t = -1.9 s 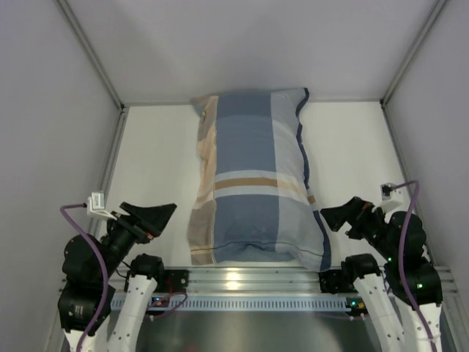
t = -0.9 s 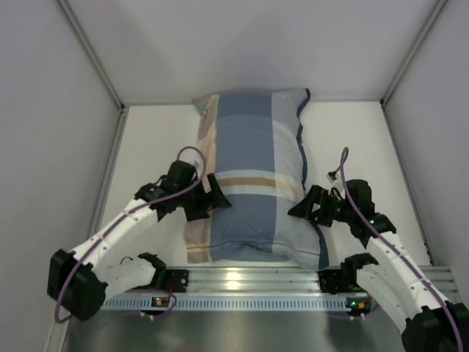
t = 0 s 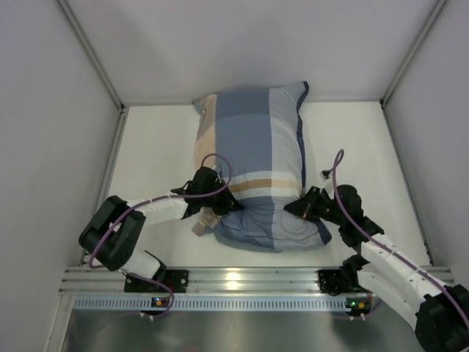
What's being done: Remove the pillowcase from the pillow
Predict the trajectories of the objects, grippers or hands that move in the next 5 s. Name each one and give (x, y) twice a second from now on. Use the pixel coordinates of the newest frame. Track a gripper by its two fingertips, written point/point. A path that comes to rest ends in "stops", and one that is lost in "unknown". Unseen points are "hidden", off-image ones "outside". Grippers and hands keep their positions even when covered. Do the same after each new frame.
blue plaid pillowcase: (255, 169) (301, 143) (328, 175) (328, 176) (328, 176) (328, 176) (317, 176) (283, 175) (268, 175) stops
robot's left gripper: (242, 209)/(242, 209) (292, 208)/(294, 207) (242, 227)/(254, 220) (247, 191)/(265, 187) (272, 154)/(289, 149) (286, 164)/(300, 159) (307, 166)/(308, 165) (249, 161)/(249, 161) (231, 165)/(232, 165) stops
robot's right gripper: (285, 207)/(285, 207) (256, 178)/(256, 178) (225, 185)/(247, 176) (342, 153)/(367, 165) (343, 166)/(365, 180) (350, 160)/(374, 174) (349, 159)/(372, 172) (338, 165)/(359, 177) (308, 173)/(322, 185) (302, 146)/(312, 156) (293, 149)/(295, 150)

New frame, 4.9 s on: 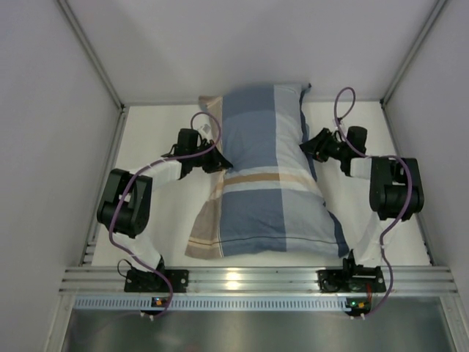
blue plaid pillowcase: (265, 175) (265, 172) (278, 175) (271, 192) (263, 198) (263, 198) (265, 194) (263, 187) (266, 187) stops
robot's left gripper: (232, 166)/(232, 166) (234, 170)/(234, 170) (265, 180)/(277, 176) (204, 199)/(227, 190) (175, 180)/(199, 170) (221, 195)/(221, 195) (244, 228)/(244, 228) (215, 177)/(215, 177) (183, 145)/(199, 137) (256, 209)/(281, 220) (261, 204)/(286, 216)
robot's right gripper: (296, 148)/(299, 152) (290, 145)/(290, 145) (270, 115)/(270, 115) (233, 150)/(244, 149) (250, 136)/(272, 130) (284, 164)/(308, 164) (281, 183)/(302, 184) (256, 206)/(275, 204) (245, 217)/(266, 208) (297, 213)/(316, 214) (310, 216)/(330, 222)

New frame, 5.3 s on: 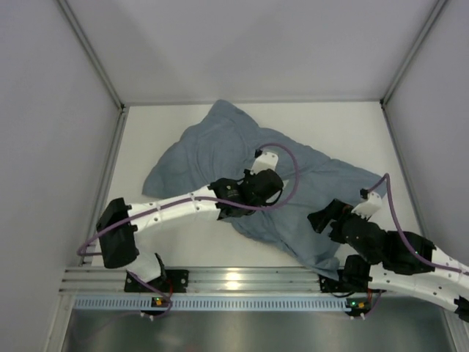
blue plaid pillowcase: (267, 185) (255, 189) (245, 179) (243, 178) stops
white pillow: (265, 184) hidden hidden hidden (240, 177) (240, 177) (240, 177) hidden (241, 177) stops
robot's left gripper: (257, 188)/(258, 188) (235, 185)/(236, 185) (236, 188)/(263, 198) (249, 171)/(274, 182) (226, 167)/(226, 167) (232, 167)/(232, 167) (235, 171)/(235, 171) (239, 174)/(239, 174) (239, 174)/(239, 174) (238, 173)/(238, 173) (226, 165)/(226, 165)
robot's right gripper: (309, 215)/(331, 222) (300, 200)/(324, 210) (289, 183)/(313, 189) (291, 184)/(315, 191) (291, 187)/(314, 193) (253, 190)/(277, 191) (234, 180)/(259, 189) (248, 180)/(271, 190) (257, 193)/(270, 198) (274, 206)/(274, 206) (300, 229)/(300, 229)

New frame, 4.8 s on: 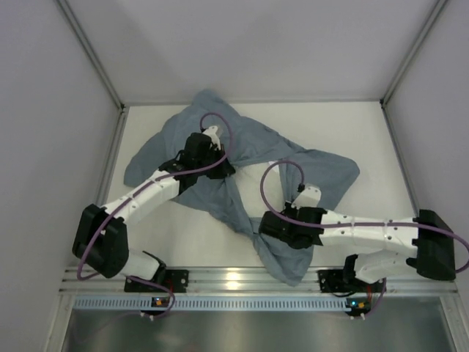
blue plaid pillowcase: (241, 176) (241, 176) (243, 178) (243, 178) (243, 178) (244, 178) (242, 175) (233, 169) (226, 171) (217, 179) (212, 180)
white pillow: (241, 177) (241, 176) (243, 178) (243, 178) (243, 178) (244, 178) (242, 174) (231, 167) (223, 169) (213, 181) (210, 185)
robot's left gripper: (233, 170)/(233, 170) (219, 156)/(219, 156) (232, 182)/(253, 187) (258, 212)/(281, 217) (255, 210)/(280, 208) (278, 208)/(279, 208) (266, 184)/(266, 184) (247, 171)/(247, 171) (242, 167)/(242, 167) (216, 201)/(216, 201) (216, 212)/(216, 212)
robot's right gripper: (288, 220)/(288, 220) (301, 230)/(301, 230) (289, 223)/(289, 223) (293, 225)/(293, 225) (295, 227)/(295, 227) (291, 227)/(291, 227) (288, 227)/(288, 228) (270, 228)/(270, 228) (272, 227)/(272, 227) (274, 233)/(295, 233) (248, 220)/(266, 218)

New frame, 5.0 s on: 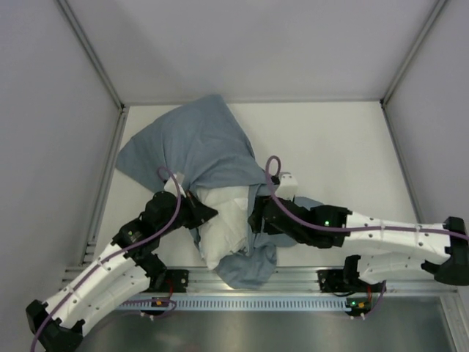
blue plaid pillowcase: (212, 180) (211, 181) (207, 185) (205, 189) (205, 186) (206, 180) (207, 180) (207, 180) (207, 180) (219, 182) (229, 183)
white pillow: (210, 185) (210, 186) (208, 190) (208, 195) (212, 192) (218, 185) (221, 184) (221, 184) (221, 184) (234, 182) (247, 182)
robot's left gripper: (216, 212)/(216, 212) (217, 214)/(218, 214) (212, 216)/(212, 216) (193, 212)/(193, 212) (203, 215)/(203, 215) (229, 209)/(238, 206) (214, 211)/(227, 209) (210, 220)/(227, 216) (209, 221)/(226, 216) (202, 222)/(220, 216) (210, 222)/(227, 218)
robot's right gripper: (250, 220)/(268, 218) (250, 217)/(258, 216) (281, 216)/(281, 216) (306, 211)/(306, 211) (296, 205)/(322, 211) (285, 216)/(308, 218) (269, 234)/(286, 236) (247, 245)/(263, 245) (235, 244)/(252, 246) (260, 226)/(261, 226) (285, 221)/(286, 221)

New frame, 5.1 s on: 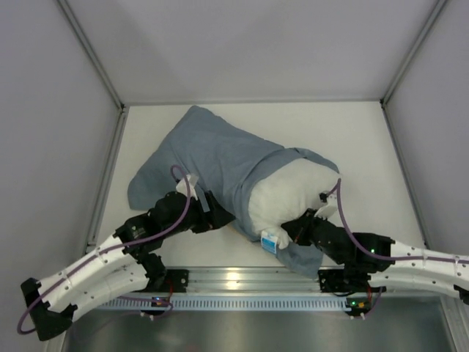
blue plaid pillowcase: (230, 183) (228, 183) (231, 184) (257, 190) (252, 184) (244, 183) (248, 192) (247, 192) (237, 192) (213, 214) (217, 212)
white pillow: (248, 182) (247, 181) (263, 184) (299, 191) (270, 187) (253, 191) (259, 202) (262, 201) (259, 197) (264, 204) (259, 209)
robot's left gripper: (216, 221)/(234, 217) (234, 216)/(254, 215) (233, 211)/(234, 211) (221, 213)/(221, 213) (215, 210)/(234, 210) (221, 207)/(242, 208) (256, 166)/(281, 179) (268, 162)/(290, 178) (253, 151)/(253, 151) (206, 164)/(206, 164) (211, 156)/(233, 153)
robot's right gripper: (284, 224)/(284, 224) (281, 223)/(282, 223) (288, 217)/(288, 217) (356, 203)/(356, 203) (287, 230)/(287, 229) (258, 243)/(258, 243) (279, 254)/(279, 254) (285, 254)/(286, 254) (289, 249)/(289, 248) (331, 220)/(332, 220) (321, 228)/(322, 228)

